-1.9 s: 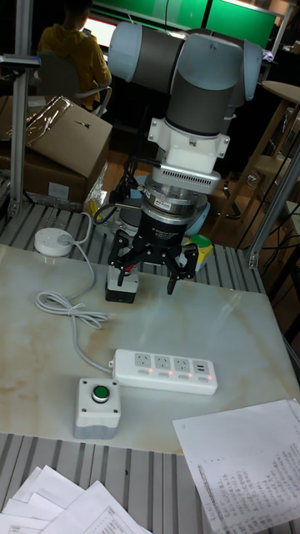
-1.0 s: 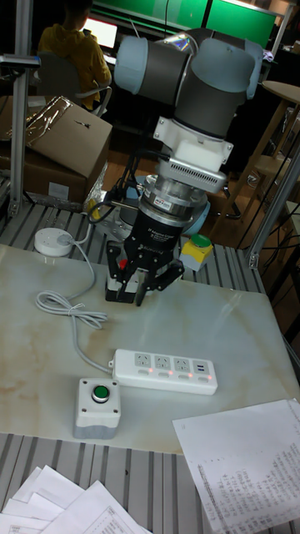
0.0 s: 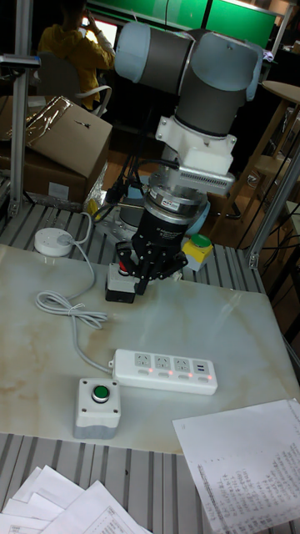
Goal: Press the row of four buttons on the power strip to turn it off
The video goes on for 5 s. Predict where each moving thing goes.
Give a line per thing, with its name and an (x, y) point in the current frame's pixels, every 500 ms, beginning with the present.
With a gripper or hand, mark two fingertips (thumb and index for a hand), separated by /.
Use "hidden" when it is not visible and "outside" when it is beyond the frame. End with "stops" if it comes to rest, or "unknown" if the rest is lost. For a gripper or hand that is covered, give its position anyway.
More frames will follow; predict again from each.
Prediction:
white power strip: (165, 372) (165, 372) (165, 372) (165, 372) (165, 372) (165, 372) (165, 372) (165, 372) (165, 372) (156, 372) (141, 372)
paper sheet with handwriting: (251, 465) (251, 465) (248, 462) (243, 459) stops
black two-finger gripper: (138, 293)/(141, 294) (142, 305)/(145, 306) (142, 314)/(145, 315) (142, 323)/(145, 324) (139, 324)/(143, 325) (142, 336)/(145, 337) (142, 354)/(146, 355) (141, 368)/(145, 369) (141, 372)/(144, 373) (147, 370)/(151, 371) (159, 366)/(162, 367)
human hand on the left: outside outside outside (287, 377)/(270, 364) (266, 387)/(245, 375) (259, 389)/(239, 381) (257, 390)/(237, 384) (257, 390)/(237, 384) (257, 390)/(237, 384) (246, 394)/(221, 382) (227, 400)/(195, 378)

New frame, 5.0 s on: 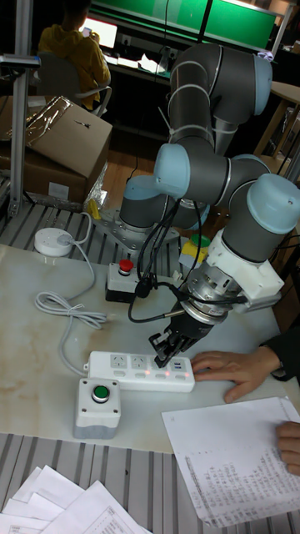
white power strip: (141, 372) (140, 372) (140, 372) (140, 372) (140, 372) (119, 371) (113, 371) (112, 371) stops
black two-finger gripper: (159, 366)/(162, 367) (149, 370)/(152, 372) (142, 373)/(145, 375) (138, 375)/(141, 376) (137, 377)/(141, 378) (153, 371)/(156, 372) (146, 373)/(149, 375) (136, 377)/(139, 379) (138, 373)/(141, 375) (140, 369)/(143, 371) (141, 367)/(144, 369)
human hand on the left: (227, 400)/(195, 378) (226, 400)/(195, 381) (226, 400)/(195, 383) (226, 400)/(195, 383) (226, 400)/(195, 383) (206, 403)/(175, 381) (203, 402)/(172, 382) stops

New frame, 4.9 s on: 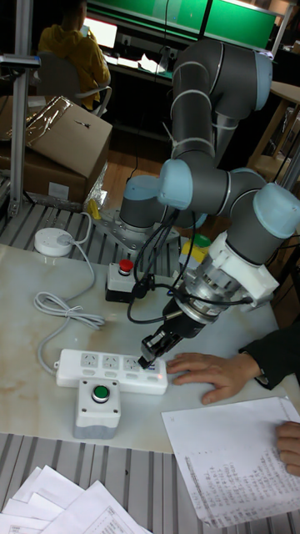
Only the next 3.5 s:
white power strip: (112, 371) (105, 370) (99, 370) (93, 369) stops
black two-finger gripper: (142, 366)/(145, 368) (138, 369)/(141, 371) (134, 373)/(137, 375) (130, 376)/(133, 378) (140, 370)/(142, 372) (149, 364)/(152, 366) (155, 359)/(159, 361) (159, 355)/(163, 357)
human hand on the left: (204, 402)/(174, 382) (197, 397)/(173, 382) (191, 392)/(173, 383) (185, 388)/(172, 383) (185, 390)/(169, 383) (185, 392)/(165, 384) (183, 394)/(160, 385) (180, 396)/(155, 387)

